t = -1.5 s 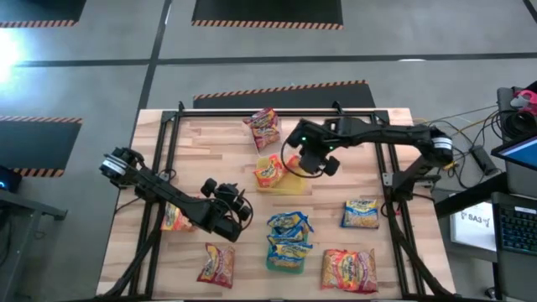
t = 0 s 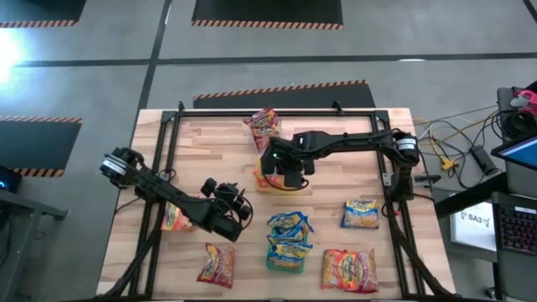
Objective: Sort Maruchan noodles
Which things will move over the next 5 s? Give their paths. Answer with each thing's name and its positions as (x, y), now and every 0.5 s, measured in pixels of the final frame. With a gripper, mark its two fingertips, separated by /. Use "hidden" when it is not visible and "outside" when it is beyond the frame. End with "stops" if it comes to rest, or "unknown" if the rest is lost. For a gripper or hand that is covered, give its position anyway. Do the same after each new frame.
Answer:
orange noodle packet: (278, 170) (271, 172) (267, 172) (263, 171) (260, 171) (258, 171) (258, 171) (259, 171) (268, 172) stops
orange noodle packet: (270, 173) (272, 176) (272, 176) (273, 176) (274, 176) (274, 176) (274, 178) (275, 180) (280, 182) (277, 181) (273, 182)
yellow plastic container: (280, 176) (277, 176) (274, 176) (271, 177) (269, 177) (269, 177) (269, 177) (271, 178) (276, 181) (277, 182) (273, 184)
robot's right gripper: (279, 174)/(279, 174) (279, 181)/(278, 180) (274, 178)/(274, 178) (273, 172)/(270, 168) (287, 152)/(287, 147) (287, 162)/(287, 159) (286, 170)/(286, 166) (289, 169)/(289, 169) (302, 177)/(302, 177) (302, 184)/(302, 184) (293, 187)/(293, 187)

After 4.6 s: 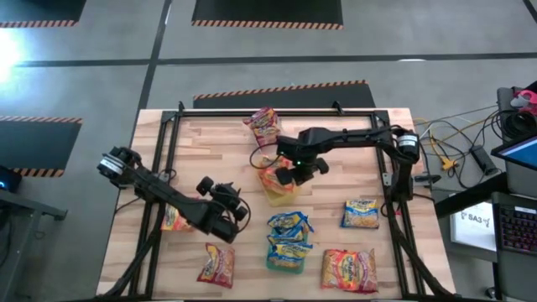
orange noodle packet: (272, 172) (268, 173) (268, 174) (267, 176) (267, 177) (268, 177) (271, 179) (276, 181) (280, 183) stops
orange noodle packet: (277, 180) (272, 183) (272, 184) (272, 186) (273, 187) (274, 187) (276, 192) (278, 195) stops
robot's left gripper: (234, 183)/(240, 188) (234, 187)/(240, 192) (235, 187)/(241, 192) (235, 188)/(241, 193) (239, 191)/(245, 196) (243, 190)/(249, 194) (250, 181)/(255, 185) (250, 175)/(256, 179) (252, 178)/(257, 183) (251, 184)/(256, 190) (246, 173)/(250, 179)
robot's right gripper: (298, 185)/(298, 185) (293, 188)/(293, 188) (291, 185)/(293, 184) (289, 180)/(292, 177) (283, 175)/(286, 172) (284, 177)/(286, 175) (288, 185)/(290, 183) (291, 189)/(292, 187) (302, 183)/(303, 181) (323, 179)/(324, 176) (308, 174)/(309, 171)

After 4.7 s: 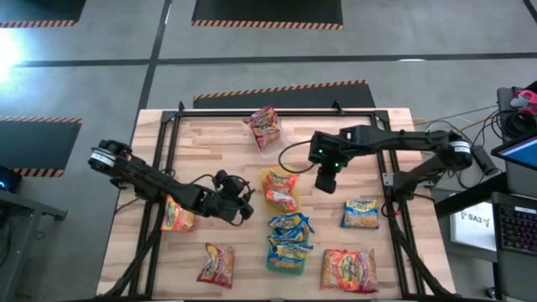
blue noodle packet: (360, 213) (360, 213) (360, 213) (360, 213) (360, 213) (360, 213) (360, 213) (350, 216) (332, 205) stops
robot's left gripper: (250, 183)/(255, 188) (241, 158)/(247, 163) (248, 164)/(252, 170) (251, 183)/(254, 190) (250, 189)/(253, 196) (252, 197)/(255, 204) (256, 192)/(260, 198) (262, 195)/(266, 202) stops
robot's right gripper: (319, 177)/(319, 174) (307, 173)/(307, 170) (314, 180)/(315, 177) (332, 213)/(334, 211) (338, 221)/(341, 216) (359, 225)/(364, 218) (370, 221)/(376, 215) (356, 222)/(361, 218) (335, 208)/(339, 204) (337, 218)/(342, 216) (349, 217)/(355, 216)

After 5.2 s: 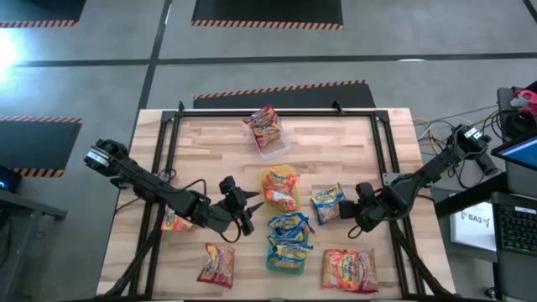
blue noodle packet: (330, 204) (323, 200) (320, 197) (316, 198) (311, 202) (310, 202) (313, 192) (321, 174) (318, 173) (304, 176) (295, 182)
robot's left gripper: (260, 194)/(264, 202) (260, 193)/(264, 201) (260, 192)/(264, 200) (260, 192)/(264, 200) (260, 192)/(264, 200) (260, 192)/(264, 200) (260, 192)/(264, 200) (262, 187)/(266, 194) (277, 200)/(279, 208) (286, 195)/(289, 204) (265, 190)/(267, 198)
robot's right gripper: (346, 211)/(352, 211) (338, 204)/(343, 204) (334, 195)/(339, 195) (328, 193)/(332, 192) (321, 196)/(325, 194) (321, 195)/(323, 195) (323, 185)/(323, 185) (330, 168)/(330, 168) (326, 166)/(326, 166) (312, 166)/(312, 166) (304, 176)/(304, 176)

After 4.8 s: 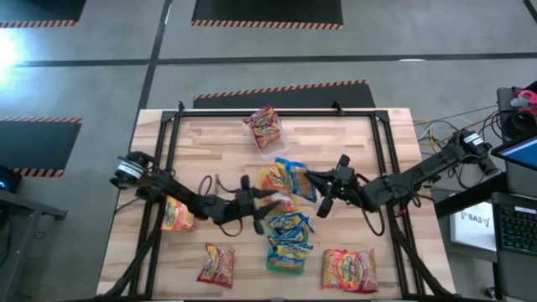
blue noodle packet: (296, 179) (294, 186) (290, 203) (291, 209) (291, 216) (292, 216) (293, 216) (293, 216) (292, 216) (290, 215) (288, 219)
robot's left gripper: (278, 193)/(281, 201) (268, 190)/(269, 198) (272, 199)/(271, 215) (279, 205)/(278, 223) (281, 209)/(280, 227) (281, 206)/(280, 224) (282, 205)/(282, 223) (285, 205)/(285, 223) (286, 210)/(285, 220) (285, 214)/(285, 216) (286, 215)/(286, 218)
robot's right gripper: (305, 173)/(305, 173) (301, 181)/(301, 181) (299, 195)/(299, 195) (299, 202)/(299, 202) (299, 205)/(299, 205) (299, 206)/(299, 206) (299, 208)/(299, 208) (299, 208)/(299, 208) (299, 208)/(299, 208) (299, 213)/(299, 210) (306, 215)/(304, 203)

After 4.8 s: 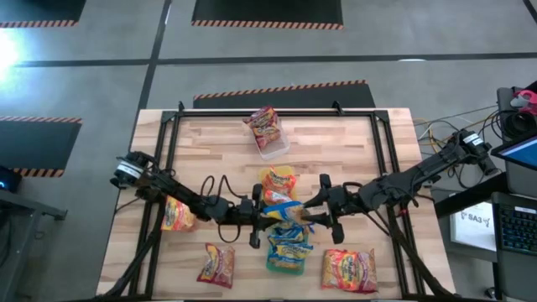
blue noodle packet: (288, 215) (289, 226) (286, 239) (284, 252) (283, 255) (283, 257) (283, 258) (282, 257) stops
robot's left gripper: (286, 214)/(286, 217) (285, 224)/(285, 227) (278, 250)/(277, 252) (277, 252)/(276, 254) (277, 250)/(276, 252) (276, 257)/(275, 259) (279, 251)/(279, 254) (279, 250)/(278, 252) (280, 243)/(280, 246) stops
robot's right gripper: (300, 217)/(299, 208) (311, 211)/(311, 199) (310, 210)/(310, 199) (309, 206)/(311, 195) (309, 218)/(310, 208) (304, 247)/(304, 238) (305, 269)/(304, 261) (312, 271)/(311, 263) (302, 285)/(300, 278) (293, 278)/(292, 273) (295, 276)/(295, 272)

